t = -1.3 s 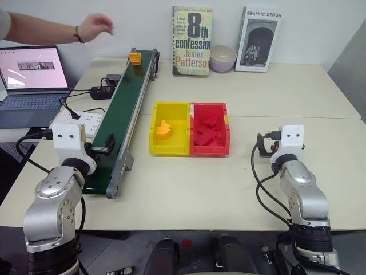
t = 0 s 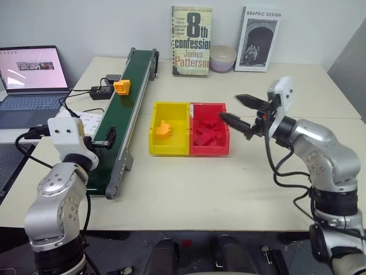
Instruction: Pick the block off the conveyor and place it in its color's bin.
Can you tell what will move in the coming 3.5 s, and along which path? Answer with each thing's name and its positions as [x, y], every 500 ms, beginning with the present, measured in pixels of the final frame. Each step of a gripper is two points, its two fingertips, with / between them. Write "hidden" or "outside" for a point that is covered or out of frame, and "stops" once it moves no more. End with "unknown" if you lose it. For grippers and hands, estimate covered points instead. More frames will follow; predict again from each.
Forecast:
orange-yellow toy block: [122, 87] [117, 102] [111, 117] [103, 131] [94, 137] [125, 138] [156, 138] [178, 136]
left gripper: [79, 127]/[113, 128] [85, 128]/[119, 129] [90, 128]/[124, 128] [90, 132]/[116, 132] [85, 135]/[102, 135] [115, 125]/[130, 129] [145, 116]/[159, 123] [168, 108]/[182, 119]
right gripper: [218, 115]/[235, 96] [200, 133]/[210, 108] [195, 142]/[203, 114] [194, 140]/[203, 114] [195, 136]/[205, 111] [196, 138]/[208, 113] [196, 140]/[211, 116] [197, 142]/[214, 119]

